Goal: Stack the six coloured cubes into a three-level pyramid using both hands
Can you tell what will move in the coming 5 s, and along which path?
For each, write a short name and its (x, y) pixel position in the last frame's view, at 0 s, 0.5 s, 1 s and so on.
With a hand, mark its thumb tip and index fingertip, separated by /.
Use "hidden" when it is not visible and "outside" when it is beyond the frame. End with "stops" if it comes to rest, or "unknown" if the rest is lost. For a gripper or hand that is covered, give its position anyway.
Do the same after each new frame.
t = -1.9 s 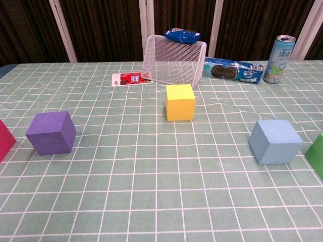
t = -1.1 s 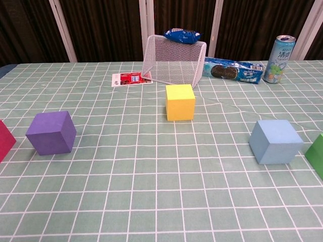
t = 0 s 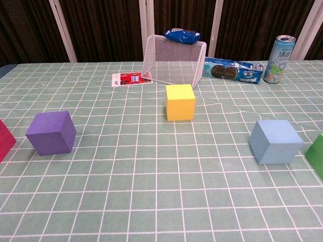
purple cube: (51, 133) (51, 133) (51, 133) (58, 127) (85, 100) (112, 90) (137, 97) (148, 102) (150, 103) (154, 103) (155, 104)
left robot hand: outside (30, 134)/(54, 82) (41, 141)/(65, 92) (53, 131)/(74, 88) (81, 103)/(99, 62) (111, 91)/(125, 54) (137, 98)/(150, 64) (148, 104)/(160, 71) (150, 105)/(162, 72) (154, 106)/(165, 72) (156, 107)/(167, 73)

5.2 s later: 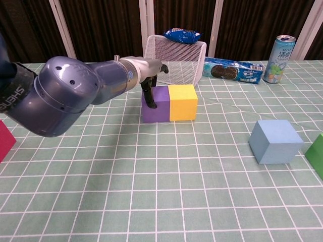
left robot hand: (156, 107)/(167, 73) (147, 111)/(161, 74) (130, 103)/(143, 65) (118, 96)/(131, 59) (122, 95)/(133, 64) (131, 98)/(140, 68) (138, 98)/(146, 67) (141, 97)/(149, 66) (143, 96)/(151, 65) (136, 92)/(143, 57) (92, 87)/(98, 39)

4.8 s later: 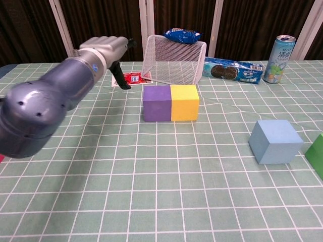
light blue cube: (275, 142) (275, 142) (275, 142) (275, 142) (275, 142) (276, 141) (276, 141) (269, 134) (257, 114) (240, 102) (227, 100)
left robot hand: (130, 88)/(135, 46) (36, 86)/(42, 27) outside outside outside outside outside outside outside outside outside
right robot hand: outside outside outside (316, 142)/(311, 90) (280, 144)/(261, 92) (267, 146)/(243, 96) (273, 148)/(250, 101) (270, 142)/(250, 96) (256, 121)/(239, 78) (236, 107)/(223, 70) (222, 104)/(211, 72)

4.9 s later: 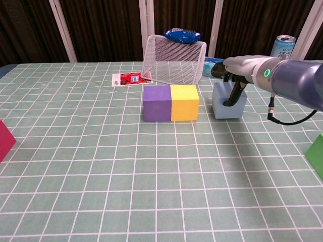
light blue cube: (229, 100) (221, 101) (214, 101) (210, 102) stops
right robot hand: (224, 104)/(212, 72) (215, 105)/(205, 72) (208, 105)/(198, 72) (203, 106)/(194, 72) (202, 107)/(192, 74) (202, 107)/(192, 75) (204, 106)/(194, 72) (214, 107)/(204, 72) (226, 111)/(216, 76) (243, 113)/(233, 75) (282, 121)/(265, 78)

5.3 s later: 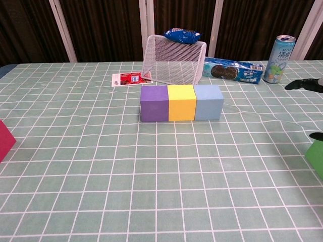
green cube: (322, 157) (322, 157) (322, 156) (322, 151) (295, 126) (267, 111) (253, 95) (236, 79) (213, 69) (202, 72) (199, 76)
right robot hand: (309, 136)/(285, 88) (322, 164)/(306, 112) (322, 169)/(318, 119) (322, 160)/(307, 115) (298, 134)/(281, 92) (268, 117)/(256, 80) (251, 101)/(244, 67) (234, 84)/(226, 51) (210, 74)/(202, 40) (197, 76)/(194, 44) (194, 79)/(192, 47)

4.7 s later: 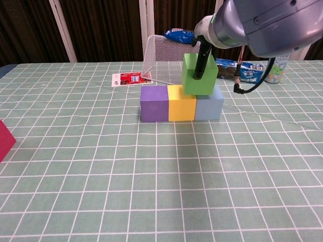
right robot hand: (194, 78)/(193, 45) (193, 80)/(192, 49) (192, 83)/(190, 51) (193, 82)/(192, 51) (195, 82)/(193, 50) (194, 81)/(193, 50) (196, 83)/(194, 52) (197, 84)/(194, 53) (197, 87)/(193, 56) (198, 89)/(192, 57) (230, 81)/(221, 42)

